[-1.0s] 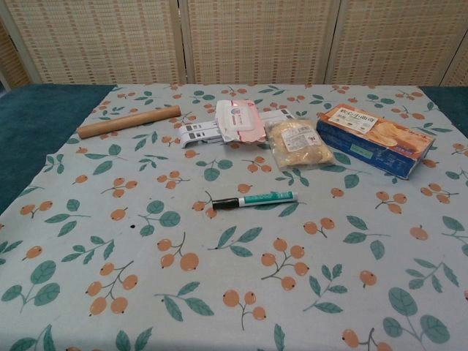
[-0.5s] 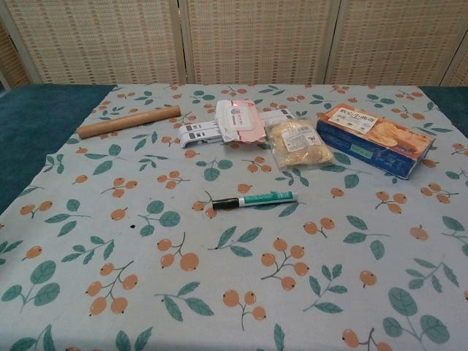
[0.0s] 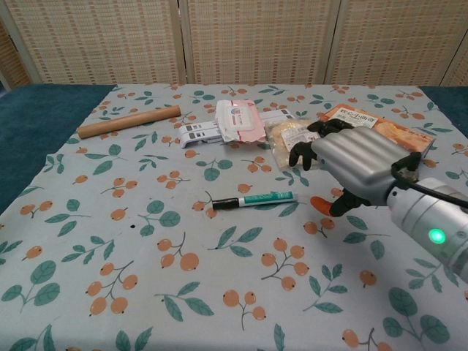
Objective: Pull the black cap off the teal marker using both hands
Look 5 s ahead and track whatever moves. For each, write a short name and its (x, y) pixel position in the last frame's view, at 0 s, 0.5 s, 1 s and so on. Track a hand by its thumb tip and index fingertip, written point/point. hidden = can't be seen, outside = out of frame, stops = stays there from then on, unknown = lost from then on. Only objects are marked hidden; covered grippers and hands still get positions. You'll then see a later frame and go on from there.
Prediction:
teal marker: (263, 200) (263, 200) (263, 200) (263, 206) (258, 207) (245, 188) (227, 186) (218, 190) (211, 193) (208, 196) (206, 197)
black marker cap: (225, 204) (225, 204) (225, 204) (226, 211) (221, 210) (206, 188) (187, 183) (177, 186) (171, 189) (168, 192) (166, 194)
left robot hand: outside outside outside outside outside (0, 194)/(31, 145) (98, 195)/(113, 165) (152, 197)/(155, 176) (166, 201)/(166, 183) (168, 201)/(165, 188) (168, 200)/(160, 190)
right robot hand: (313, 200)/(292, 164) (279, 207)/(263, 180) (279, 207)/(268, 188) (276, 211)/(267, 199) (271, 213)/(264, 200) (259, 197)/(252, 182) (242, 195)/(236, 180) (232, 200)/(226, 185) (225, 204)/(220, 188) (222, 206)/(217, 191) (221, 208)/(216, 192)

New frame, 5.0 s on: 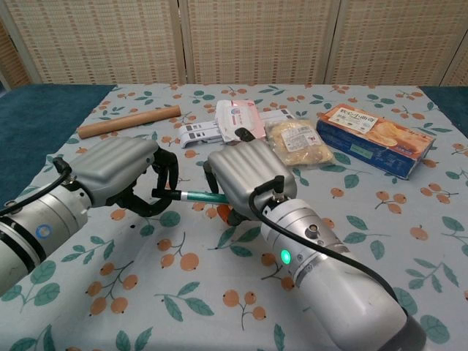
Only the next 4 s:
teal marker: (206, 197) (209, 195) (211, 189) (209, 187) (214, 186) (230, 198) (245, 212) stops
black marker cap: (166, 194) (169, 192) (171, 179) (168, 176) (165, 182) (164, 197) stops
left robot hand: (168, 200)/(160, 190) (171, 198)/(163, 189) (173, 186)/(165, 176) (171, 180)/(162, 171) (163, 171)/(155, 165) (142, 171)/(137, 167) (98, 180)/(94, 175) (59, 179)/(55, 174) outside
right robot hand: (221, 208)/(216, 192) (223, 205)/(218, 190) (222, 203)/(218, 186) (222, 199)/(218, 183) (228, 197)/(224, 181) (242, 210)/(232, 186) (268, 224)/(244, 173) (290, 220)/(259, 148) outside

